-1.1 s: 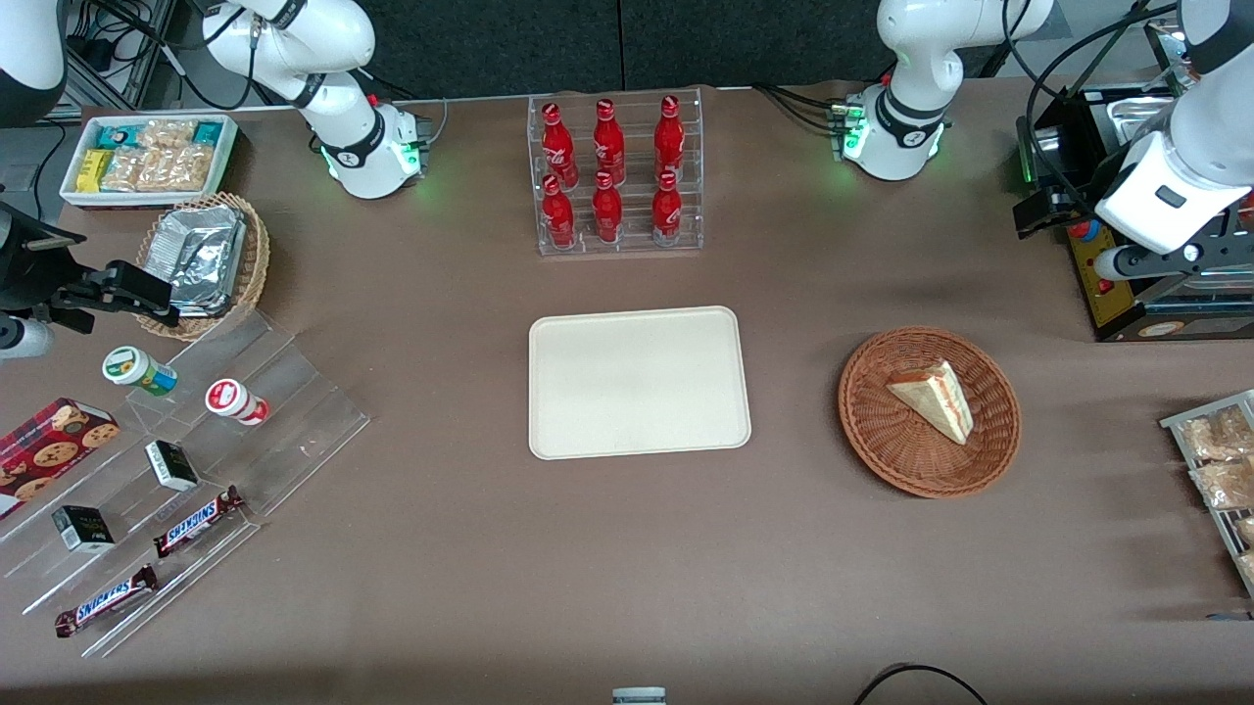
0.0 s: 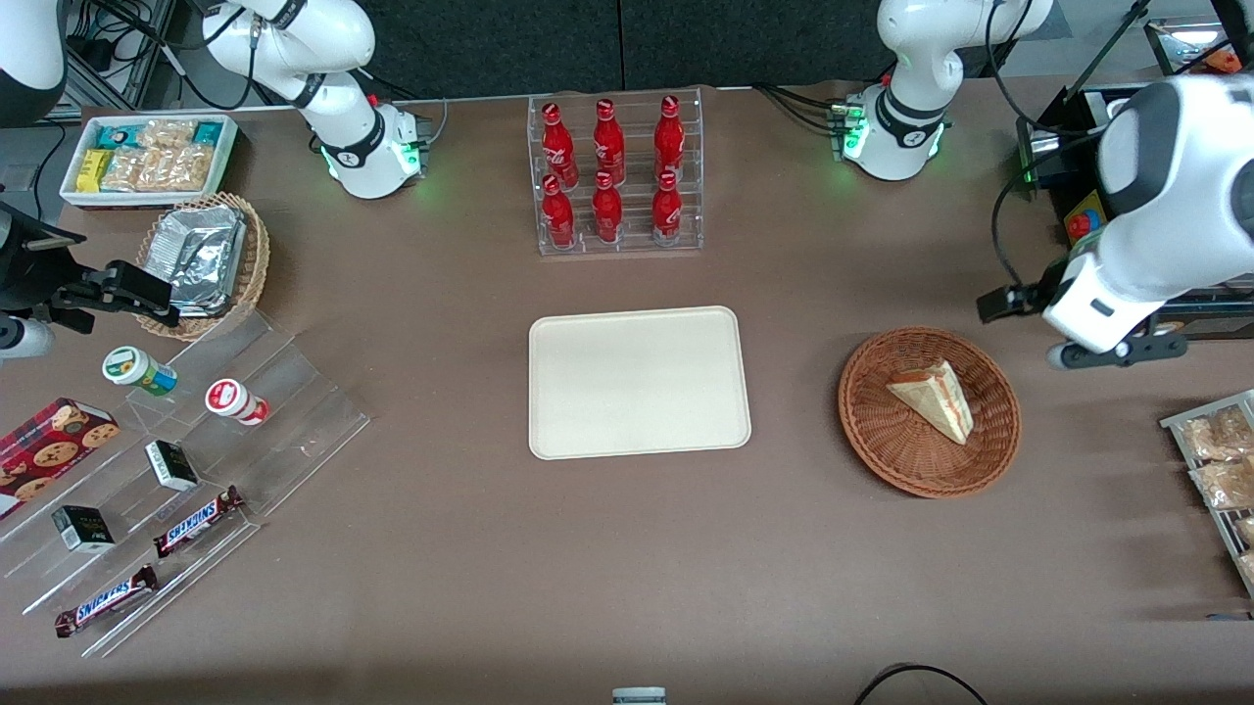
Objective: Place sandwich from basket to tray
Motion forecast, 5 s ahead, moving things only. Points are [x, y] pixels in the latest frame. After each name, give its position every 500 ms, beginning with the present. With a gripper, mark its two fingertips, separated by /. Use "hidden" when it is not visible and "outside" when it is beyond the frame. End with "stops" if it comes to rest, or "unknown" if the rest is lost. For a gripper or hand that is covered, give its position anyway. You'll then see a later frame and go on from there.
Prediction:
triangular sandwich: [937, 400] [937, 400] [937, 400] [937, 402] [937, 403] [937, 402] [888, 399] [779, 393] [671, 385] [631, 384] [638, 386]
gripper: [986, 316]/[1054, 308] [954, 368]/[1010, 351] [942, 397]/[984, 366] [923, 401]/[960, 367] [919, 395]/[947, 368] [932, 386]/[943, 375] [882, 377]/[890, 372] [759, 347]/[768, 345] [666, 356]/[675, 356] [631, 354]/[640, 354] [638, 360]/[646, 361]

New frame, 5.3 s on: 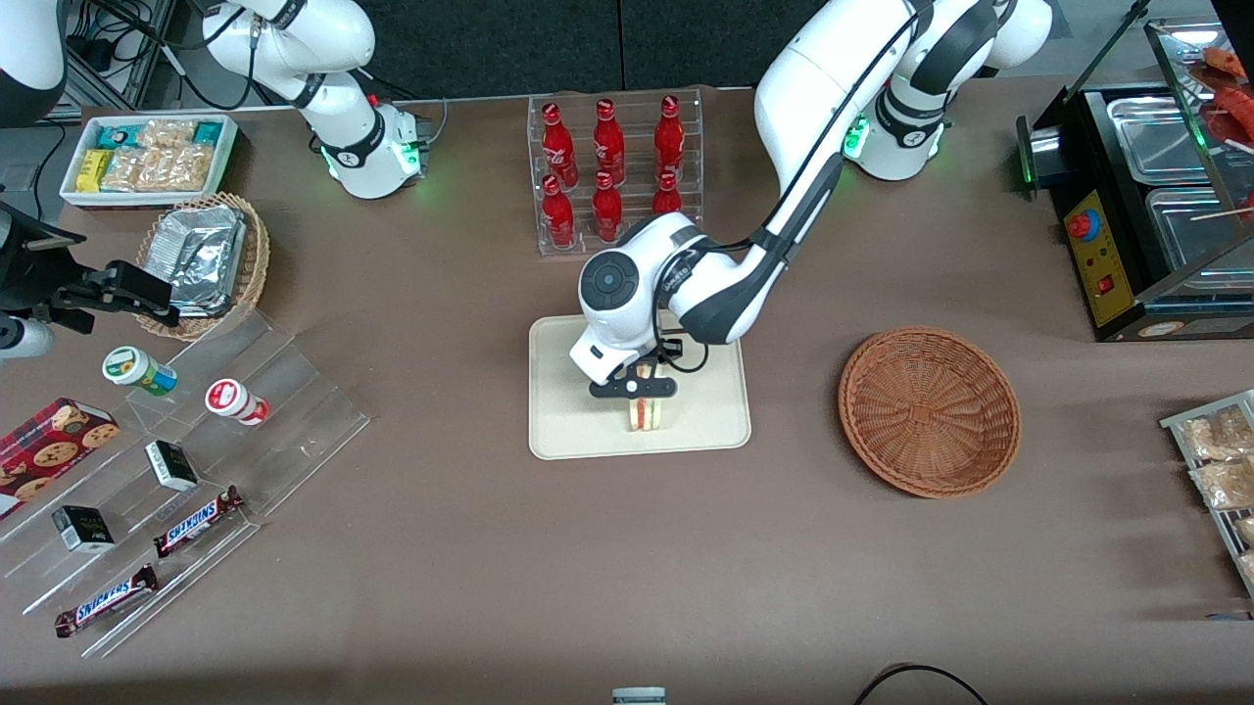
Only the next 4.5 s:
gripper: [643, 366]/[652, 366] [645, 368]/[654, 367] [646, 368]/[655, 367] [635, 369]/[666, 366] [627, 372]/[680, 364] [697, 388]/[756, 370] [813, 389]/[878, 373] [904, 323]/[976, 311] [965, 255]/[1043, 251] unknown

